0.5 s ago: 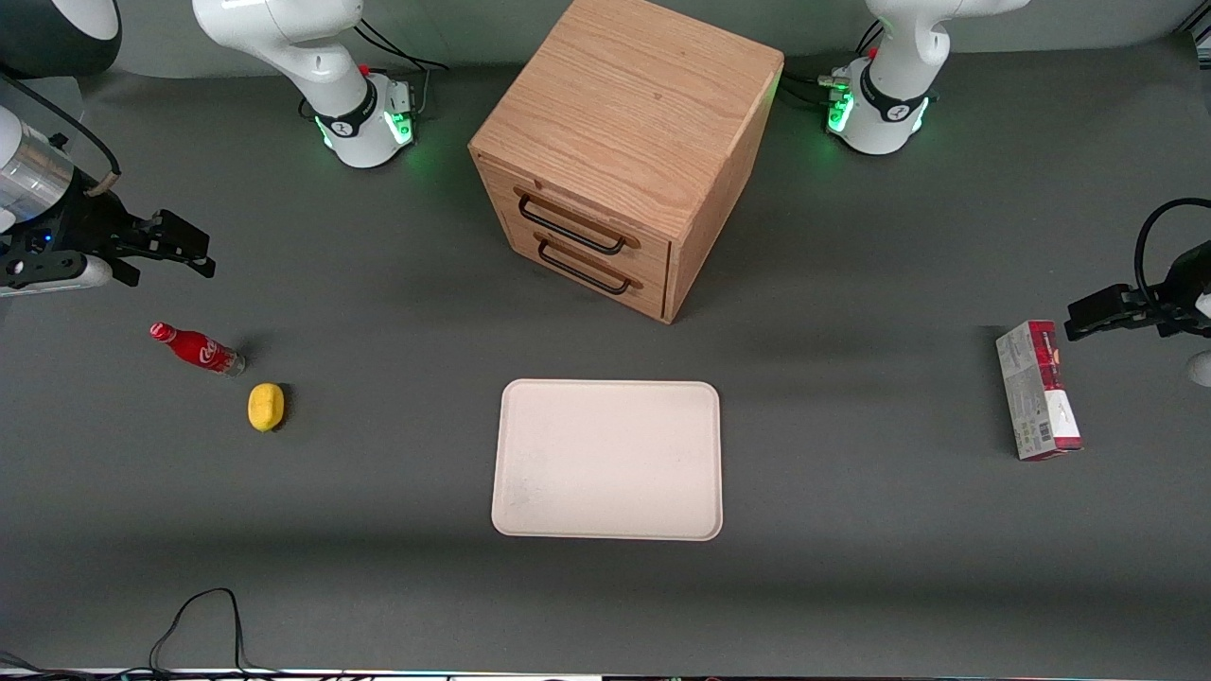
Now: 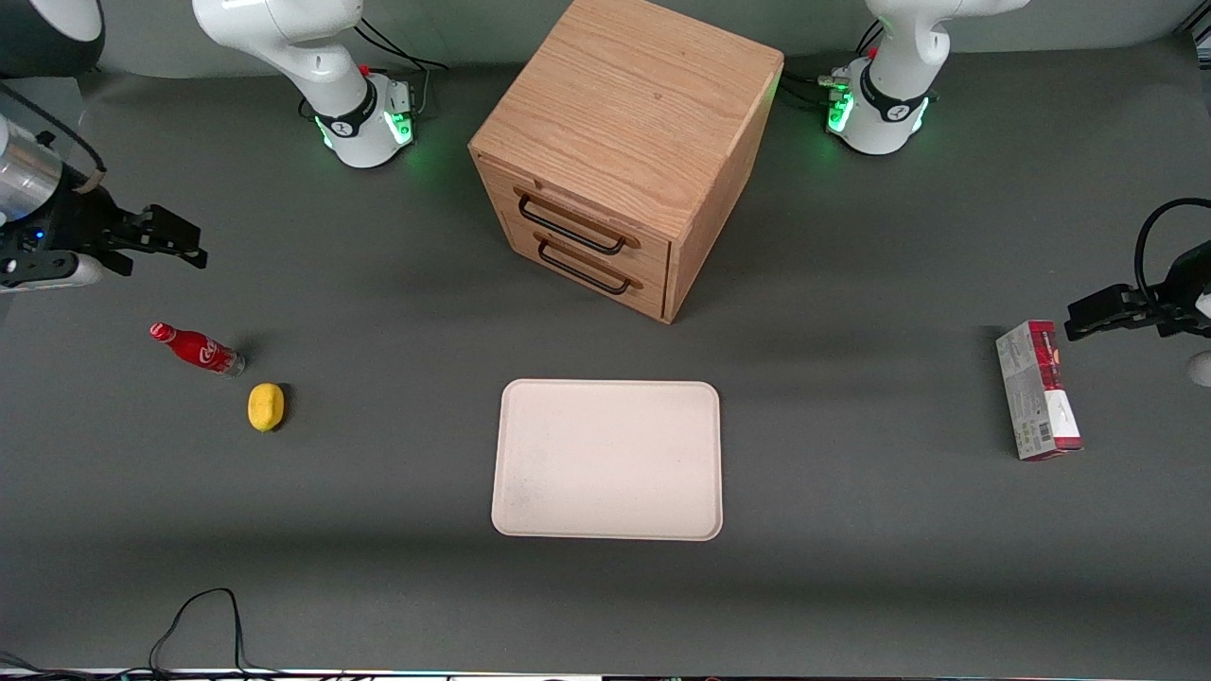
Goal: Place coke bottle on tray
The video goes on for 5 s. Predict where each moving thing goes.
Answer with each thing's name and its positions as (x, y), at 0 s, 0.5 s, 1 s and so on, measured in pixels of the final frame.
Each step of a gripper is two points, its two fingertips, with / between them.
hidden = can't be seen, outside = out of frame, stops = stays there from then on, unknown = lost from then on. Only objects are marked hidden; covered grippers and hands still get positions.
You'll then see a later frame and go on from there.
red coke bottle: (199, 350) (199, 350) (199, 350) (199, 350) (199, 350) (200, 353) (193, 340) (282, 348) (475, 418) (526, 479) (528, 482)
left gripper: (204, 263)/(201, 233) (195, 289)/(196, 261) (186, 315)/(191, 289) (177, 340)/(186, 318) (177, 345)/(185, 327) (174, 349)/(178, 333) (158, 332)/(164, 315) (251, 341)/(259, 322) (460, 420)/(477, 397) (514, 482)/(528, 461) (477, 453)/(486, 430)

